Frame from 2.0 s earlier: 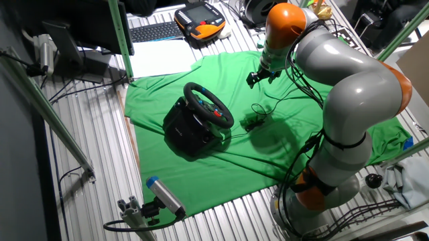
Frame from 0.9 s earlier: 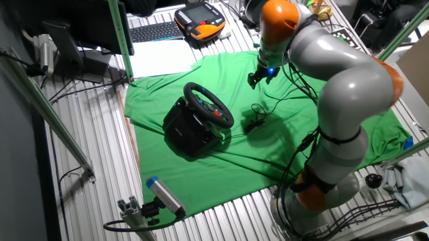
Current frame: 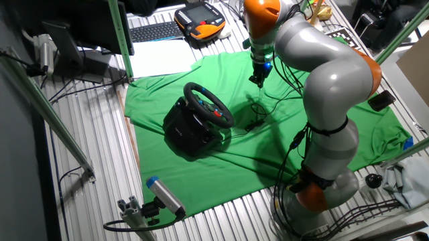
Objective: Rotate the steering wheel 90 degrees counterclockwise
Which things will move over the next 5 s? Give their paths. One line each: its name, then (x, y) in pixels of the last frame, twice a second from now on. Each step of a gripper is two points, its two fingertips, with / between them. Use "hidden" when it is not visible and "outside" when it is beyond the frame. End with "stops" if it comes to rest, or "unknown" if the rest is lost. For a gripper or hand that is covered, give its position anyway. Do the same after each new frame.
gripper: (258, 87)/(259, 87) (258, 87)/(258, 87) (258, 87)/(258, 87) (258, 87)/(258, 87) (258, 87)/(258, 87) (258, 87)/(258, 87) (258, 87)/(258, 87) (258, 87)/(258, 87) (257, 87)/(257, 87) (248, 87)/(248, 87) (240, 92)/(240, 92)

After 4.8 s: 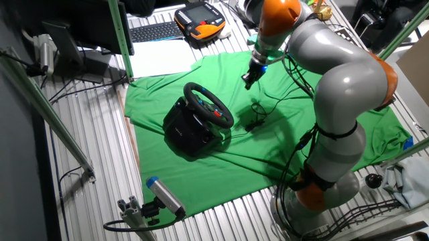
gripper: (245, 89)/(245, 89) (237, 93)/(237, 93) (228, 100)/(228, 100) (218, 105)/(218, 105) (215, 108)/(215, 108) (213, 111)/(213, 111) (212, 112)/(212, 112) stops

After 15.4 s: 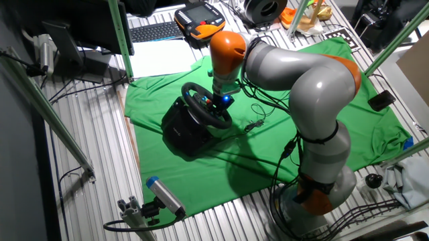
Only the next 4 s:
gripper: (218, 115)/(218, 115) (218, 113)/(218, 113) (220, 114)/(220, 114) (218, 112)/(218, 112) (216, 111)/(216, 111) (215, 110)/(215, 110) (220, 108)/(220, 108) (226, 103)/(226, 103) (232, 98)/(232, 98)

